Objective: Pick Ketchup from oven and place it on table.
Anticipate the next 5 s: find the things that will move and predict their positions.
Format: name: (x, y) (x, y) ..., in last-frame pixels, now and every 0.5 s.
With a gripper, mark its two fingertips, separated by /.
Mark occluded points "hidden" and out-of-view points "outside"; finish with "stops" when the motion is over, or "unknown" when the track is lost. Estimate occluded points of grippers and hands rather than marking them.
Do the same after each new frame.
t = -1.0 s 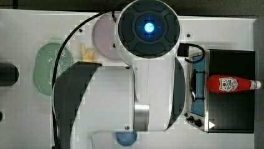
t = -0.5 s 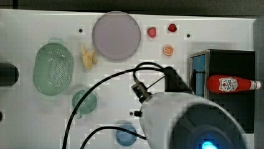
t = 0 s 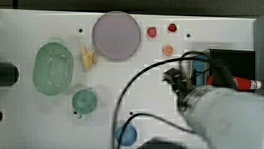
red ketchup bottle: (232, 84) (232, 84) (232, 84) (232, 84) hidden hidden hidden hidden hidden (142, 69) (145, 74)
gripper: (187, 109)/(172, 80) (219, 99)/(213, 74) (236, 95)/(234, 73) (233, 90)/(233, 68) (224, 91)/(225, 75) (232, 89)/(233, 74) (239, 87)/(237, 69) (193, 66)/(183, 44) (123, 72)/(109, 58) (133, 83)/(123, 73) (141, 90)/(133, 80)

